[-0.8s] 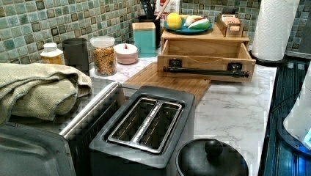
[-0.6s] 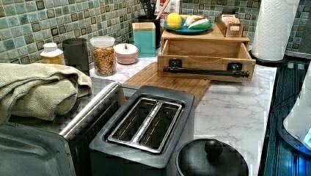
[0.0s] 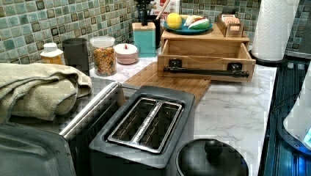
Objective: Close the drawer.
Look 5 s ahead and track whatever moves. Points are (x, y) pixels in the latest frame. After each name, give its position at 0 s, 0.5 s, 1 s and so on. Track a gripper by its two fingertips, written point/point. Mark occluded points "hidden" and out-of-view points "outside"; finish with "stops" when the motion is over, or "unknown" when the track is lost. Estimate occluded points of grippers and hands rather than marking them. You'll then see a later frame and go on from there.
wooden drawer with black handle: (206, 59) (206, 59) (206, 59) (206, 59) (206, 59) (206, 59) (206, 59) (205, 59) (205, 56) (205, 52) (205, 48)
robot gripper: (144, 25)/(144, 23) (149, 42)/(149, 40) (167, 66)/(167, 63) (177, 70)/(177, 67) (173, 72)/(173, 69) (186, 80)/(186, 77) (199, 84)/(198, 81) (208, 83)/(207, 80) (209, 78)/(208, 75) (207, 70)/(206, 68) (204, 64)/(204, 61)

